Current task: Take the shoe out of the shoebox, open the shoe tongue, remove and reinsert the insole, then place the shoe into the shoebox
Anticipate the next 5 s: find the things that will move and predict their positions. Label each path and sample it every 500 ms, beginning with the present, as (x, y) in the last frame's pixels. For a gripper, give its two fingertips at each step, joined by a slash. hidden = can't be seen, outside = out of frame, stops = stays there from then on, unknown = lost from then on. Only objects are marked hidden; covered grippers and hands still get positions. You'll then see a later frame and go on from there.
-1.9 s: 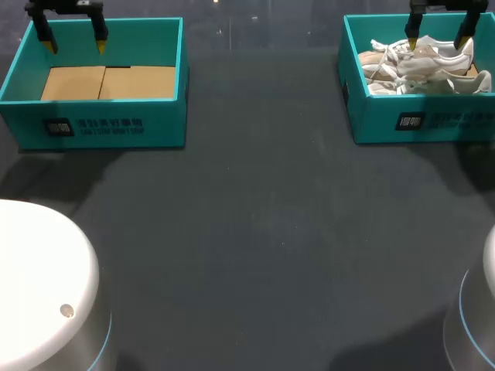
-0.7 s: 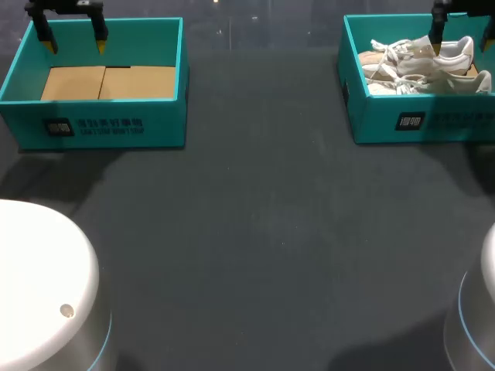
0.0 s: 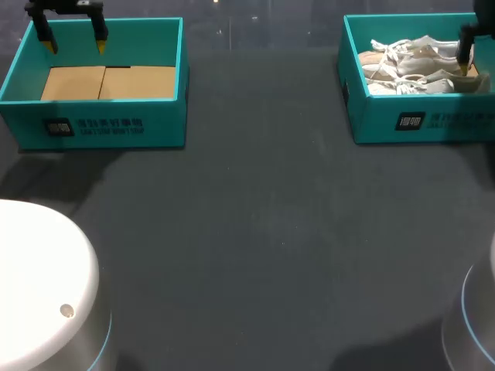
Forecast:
white sneaker: (428, 94) (428, 94) (428, 94) (428, 94) (428, 92) (428, 89) (429, 80) (434, 70) (440, 56) (442, 39) (440, 28)
robot's right gripper: (465, 74)/outside (472, 85)/outside (473, 95)/outside (468, 101)/(492, 99) (477, 101)/(486, 100) (480, 92)/(490, 92) (487, 85)/(493, 85) (492, 77)/outside outside outside outside

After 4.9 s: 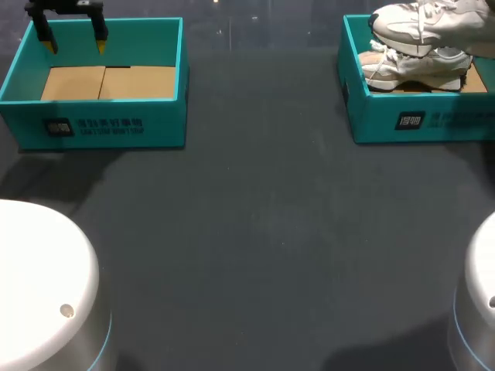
white sneaker: (443, 26) (425, 38) (380, 89) (350, 122) (320, 162) (288, 197) (267, 220) (253, 235) (247, 240) stops
robot's right gripper: outside outside (458, 89)/(466, 88) (424, 129)/(431, 128) (407, 154)/(414, 153) (364, 201)/(371, 200) (350, 209)/(357, 208) (328, 231)/(334, 230) (321, 239)/(327, 238) (319, 239)/(327, 238) (297, 232)/(337, 224)

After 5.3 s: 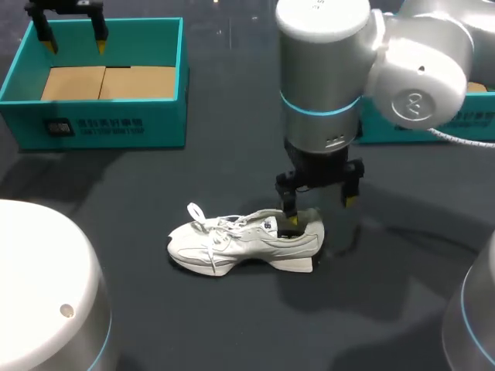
robot's right gripper: (295, 221)/(339, 207) (323, 224)/(357, 200) (353, 228)/(366, 200) (379, 233)/(371, 200) (392, 241)/(385, 204) (390, 251)/(384, 210) (389, 254)/(384, 213) (381, 264)/(378, 225) (372, 258)/(370, 222) (353, 260)/(354, 225) (334, 266)/(337, 231)

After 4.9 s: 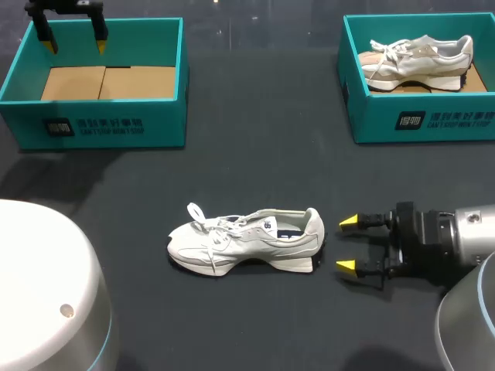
robot's right gripper: (338, 265)/(341, 231) (322, 267)/(327, 232) (307, 266)/(312, 232) (302, 262)/(307, 229) (305, 262)/(309, 229) (297, 263)/(298, 230) (292, 263)/(294, 230) (293, 263)/(294, 229) (289, 263)/(288, 229) stops

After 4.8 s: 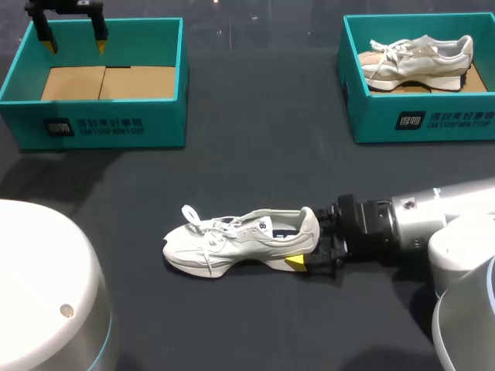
robot's left gripper: (60, 52)/(101, 52) (77, 62)/(119, 59) (114, 83)/(159, 83) (120, 88)/(166, 87) (166, 134)/(214, 137) (182, 145)/(230, 152) (219, 178)/(264, 190) (224, 196)/(270, 207) (232, 203)/(277, 214) (239, 215)/(282, 225) (230, 225)/(271, 236)

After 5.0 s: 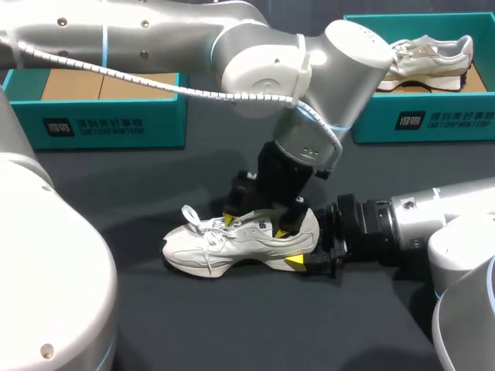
robot's left gripper: (230, 225)/(271, 236) (228, 224)/(260, 234) (232, 222)/(245, 226) (224, 223)/(226, 223) (191, 227)/(193, 227) (177, 236)/(188, 234) (161, 241)/(183, 240) (178, 203)/(203, 205) (210, 185)/(211, 186) (227, 185)/(227, 185) (242, 198)/(242, 198)

